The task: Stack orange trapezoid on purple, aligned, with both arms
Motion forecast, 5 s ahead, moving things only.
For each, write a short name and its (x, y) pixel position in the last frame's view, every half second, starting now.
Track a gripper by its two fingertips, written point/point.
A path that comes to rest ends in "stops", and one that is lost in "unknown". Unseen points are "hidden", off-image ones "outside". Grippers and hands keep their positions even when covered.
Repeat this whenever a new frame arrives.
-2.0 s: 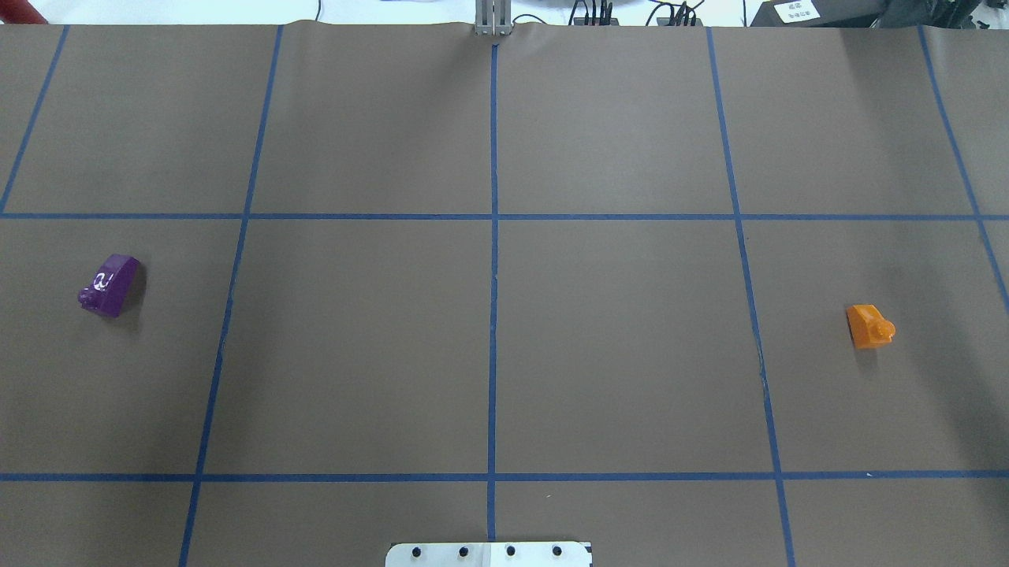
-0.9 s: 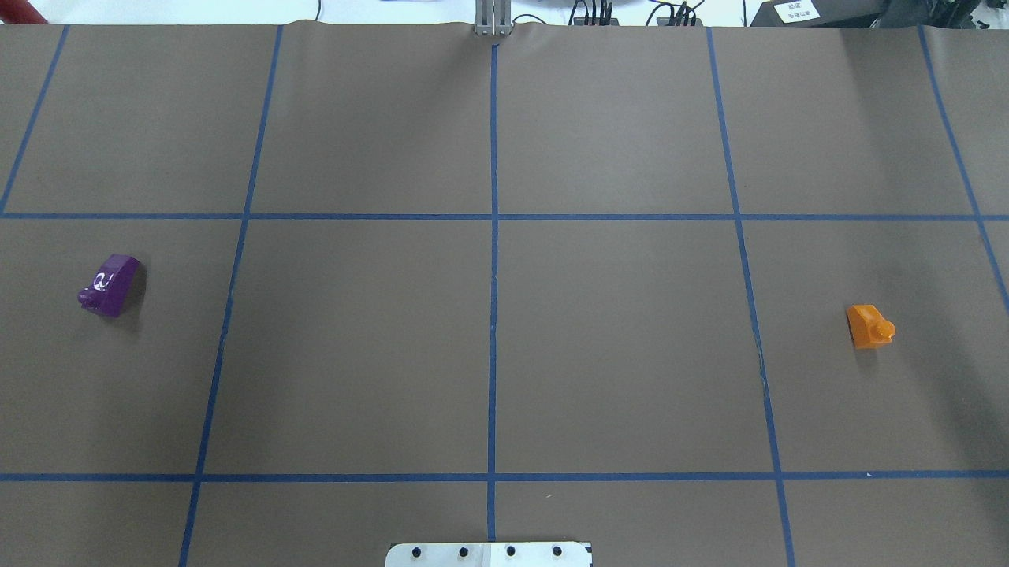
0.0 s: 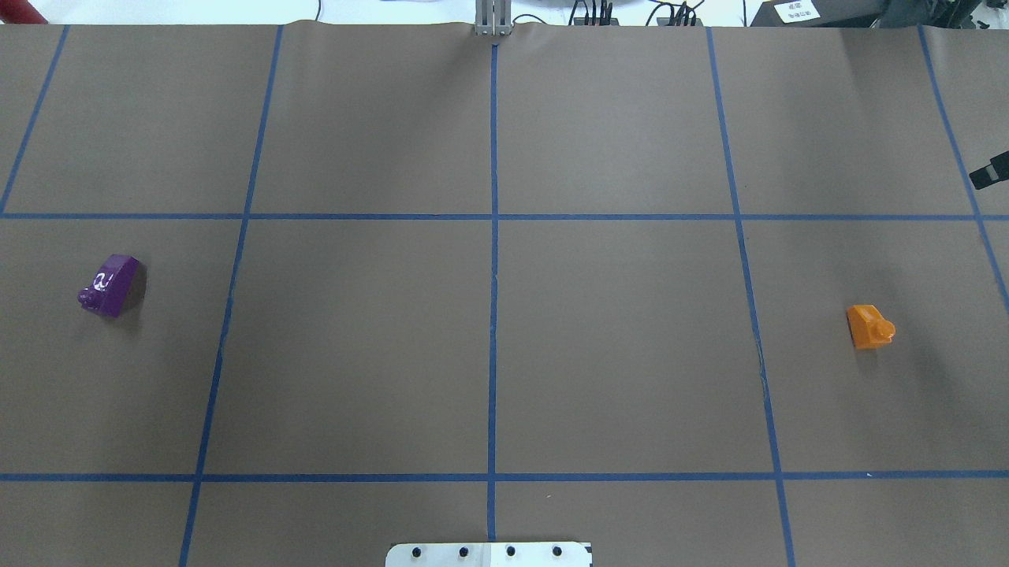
purple trapezoid block: (110, 285) (110, 285) (110, 285) (110, 285) (110, 285) (114, 283) (149, 267) (313, 287) (376, 297) (433, 307) (490, 316)
robot's left gripper: outside outside/(27, 226) (58, 245)/(111, 258) (75, 263)/(128, 277) (87, 274)/(126, 284) (103, 283)/(124, 289) (138, 266)/(160, 271) (293, 284)/(317, 286) (420, 294)/(443, 295) (467, 309)/(489, 310) (480, 319)/(502, 320)
robot's right gripper: (971, 188)/outside (935, 207)/(989, 190) (929, 210)/(983, 194) stops

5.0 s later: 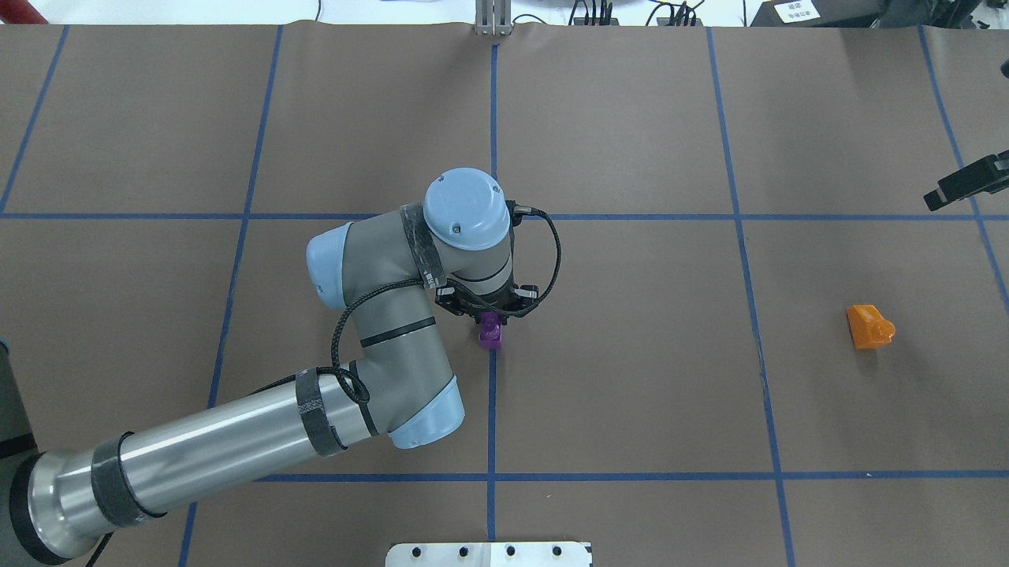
orange trapezoid block: (870, 326) (870, 326) (870, 326) (870, 326) (870, 326) (870, 326) (849, 318) (813, 305) (776, 292) (684, 297) (582, 306)
robot's left gripper: (480, 319)/(502, 320) (474, 324)/(510, 326) (457, 307)/(517, 308) (298, 275)/(358, 285) (128, 251)/(180, 274) (106, 250)/(157, 275) (106, 250)/(157, 274) (91, 260)/(144, 281) outside/(39, 277) outside outside
robot's right gripper: (925, 209)/(979, 194) (925, 209)/(979, 194) (917, 219)/(972, 206) (891, 268)/(947, 257) (867, 311)/(925, 305) (855, 327)/(905, 322) (853, 333)/(882, 330) (841, 329)/(861, 326) (754, 294)/(776, 294) (609, 306)/(633, 308) (503, 307)/(527, 312)

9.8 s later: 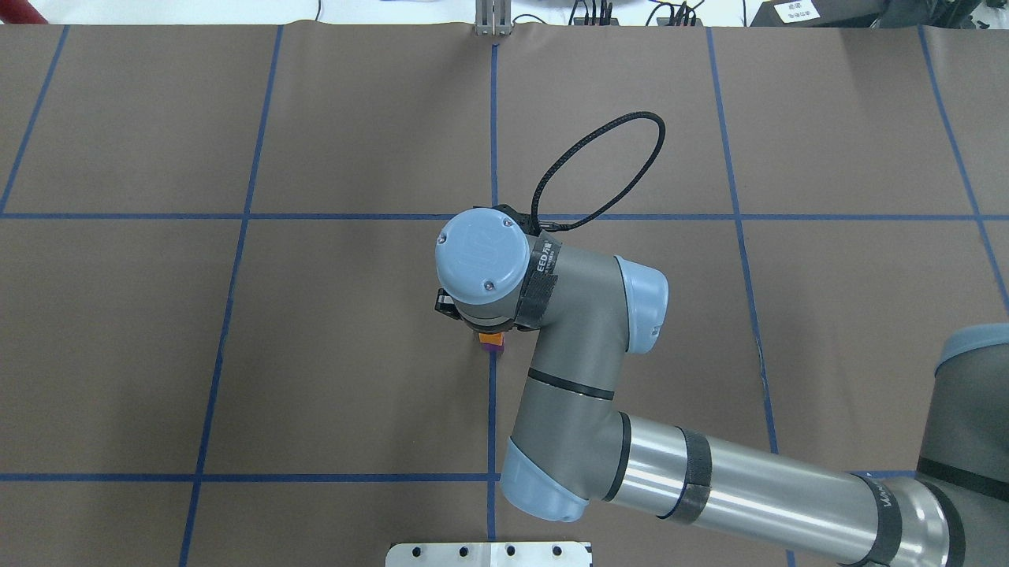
robot's right gripper: (481, 324)/(503, 328) (482, 329)/(504, 333) (471, 327)/(515, 333) (455, 309)/(517, 318) (493, 253)/(559, 260) (673, 207)/(738, 202) (930, 198)/(989, 178) outside outside outside outside

